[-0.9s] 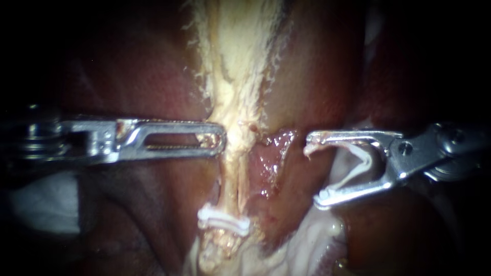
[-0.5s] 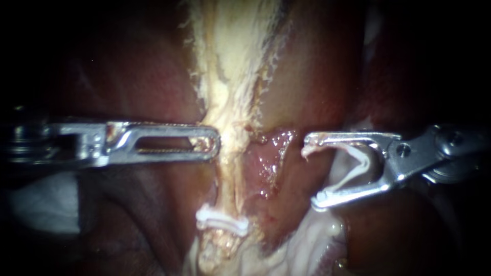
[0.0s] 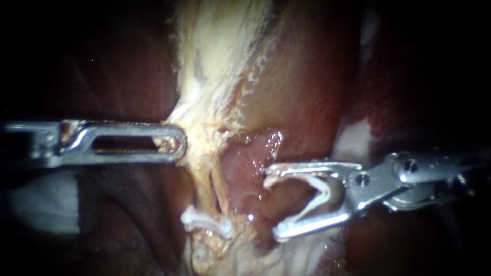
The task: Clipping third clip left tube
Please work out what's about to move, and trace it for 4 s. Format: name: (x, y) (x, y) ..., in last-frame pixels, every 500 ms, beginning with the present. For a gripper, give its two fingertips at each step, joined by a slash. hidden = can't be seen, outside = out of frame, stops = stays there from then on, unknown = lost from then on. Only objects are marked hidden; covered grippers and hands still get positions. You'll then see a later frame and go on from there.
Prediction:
white surgical clip: (304, 199) (239, 211) (231, 206) (222, 206) (217, 209) (209, 216) (201, 210) (198, 195) (198, 186)
right gripper: (268, 172)/(276, 236) (208, 189)/(213, 242) (206, 184)/(206, 236) (203, 183)/(196, 236) (200, 185)/(191, 240) (183, 197)/(186, 249) (167, 194)/(178, 244) (165, 180)/(173, 224) (165, 173)/(171, 212)

